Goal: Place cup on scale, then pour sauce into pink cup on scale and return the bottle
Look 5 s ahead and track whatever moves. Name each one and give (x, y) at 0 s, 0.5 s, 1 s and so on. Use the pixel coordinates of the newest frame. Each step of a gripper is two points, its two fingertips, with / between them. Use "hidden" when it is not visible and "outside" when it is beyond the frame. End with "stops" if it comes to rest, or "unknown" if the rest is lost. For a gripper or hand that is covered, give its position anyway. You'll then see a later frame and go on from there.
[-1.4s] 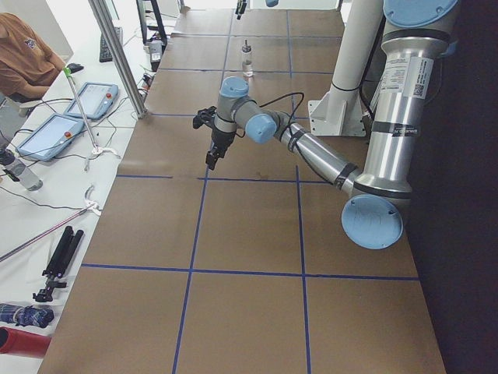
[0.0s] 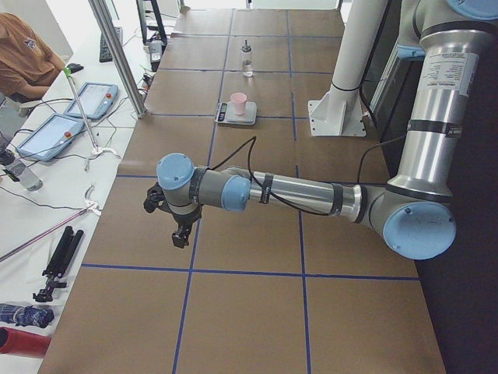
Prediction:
robot's left gripper: (186, 244)/(199, 219) (199, 257)/(211, 232) (207, 259)/(216, 232) (212, 260)/(218, 233) (213, 260)/(219, 233) (210, 249)/(216, 223) (210, 248)/(216, 221) (211, 248)/(217, 222) (211, 248)/(217, 222) (211, 249)/(217, 223) (213, 258)/(218, 231)

